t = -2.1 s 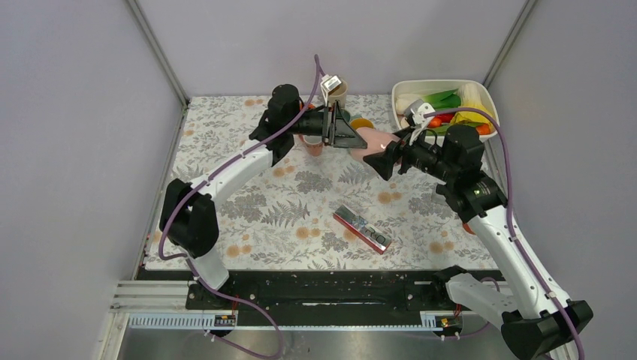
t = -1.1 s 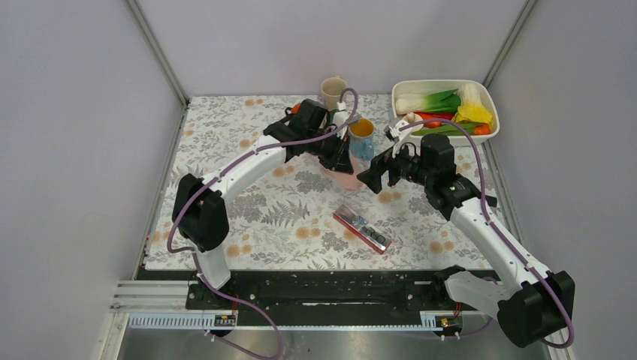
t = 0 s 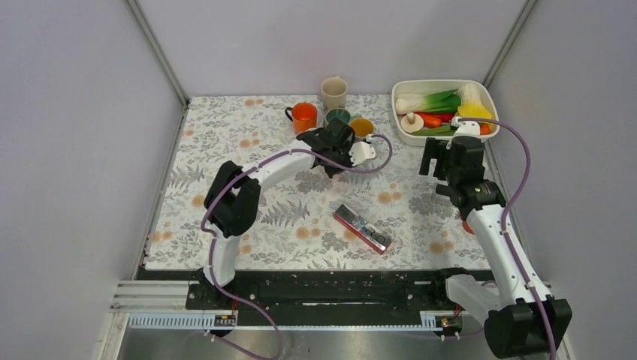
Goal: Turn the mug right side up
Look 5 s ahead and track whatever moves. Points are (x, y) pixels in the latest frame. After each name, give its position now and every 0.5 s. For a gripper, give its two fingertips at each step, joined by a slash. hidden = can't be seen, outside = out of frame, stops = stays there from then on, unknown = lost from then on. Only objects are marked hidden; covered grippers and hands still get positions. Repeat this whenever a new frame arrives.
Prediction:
small orange mug: (474, 222) (474, 222) (474, 222) (474, 222) (474, 222) (473, 222) (457, 216) (426, 209) (411, 203) (407, 194) (406, 185)
robot's left gripper: (340, 170)/(340, 172) (340, 152)/(345, 170) (342, 147)/(348, 167) (338, 152)/(346, 171) (334, 149)/(343, 167) (333, 148)/(342, 166) (332, 148)/(342, 166) (346, 161)/(359, 172) (367, 183)/(381, 189) (386, 196)/(396, 198) (392, 195)/(400, 196)
robot's right gripper: (427, 160)/(458, 164) (489, 174)/(513, 196) (489, 187)/(507, 212) (480, 198)/(498, 223) (472, 213)/(488, 236) (469, 209)/(489, 230) (463, 210)/(476, 222) (417, 200)/(430, 210) (407, 193)/(419, 203) (404, 187)/(415, 198) (404, 174)/(413, 187)

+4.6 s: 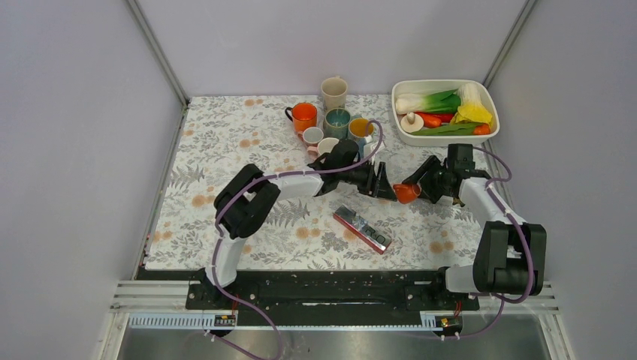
small orange mug: (406, 192) (406, 182) (406, 178) (403, 178) (397, 184) (395, 184) (392, 183) (386, 178) (379, 169) hidden hidden
robot's left gripper: (388, 196)/(397, 199) (395, 190)/(403, 193) (401, 183)/(404, 184) (399, 186)/(399, 186) (395, 193)/(395, 193) (392, 190)/(397, 190) (393, 188)/(395, 188) (386, 186)/(388, 188) (369, 171)/(370, 174) (352, 166)/(352, 170) (352, 177)/(351, 180)
robot's right gripper: (404, 182)/(415, 194) (404, 173)/(413, 186) (403, 167)/(411, 181) (402, 167)/(409, 181) (396, 174)/(403, 187) (394, 172)/(399, 186) (396, 173)/(399, 186) (391, 172)/(402, 195) (405, 170)/(422, 190) (410, 177)/(431, 195) (410, 179)/(432, 195)

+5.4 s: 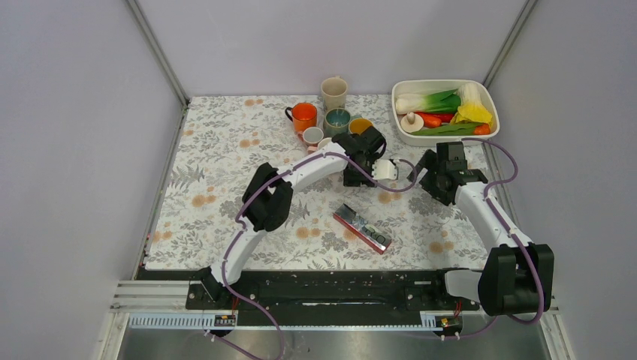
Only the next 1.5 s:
robot's left gripper: (354, 169)/(353, 185) (334, 147)/(337, 169) (215, 173)/(242, 181) (210, 201)/(238, 200)
robot's right gripper: (411, 179)/(434, 195) (420, 172)/(445, 185) (423, 184)/(448, 195) (429, 184)/(456, 195)

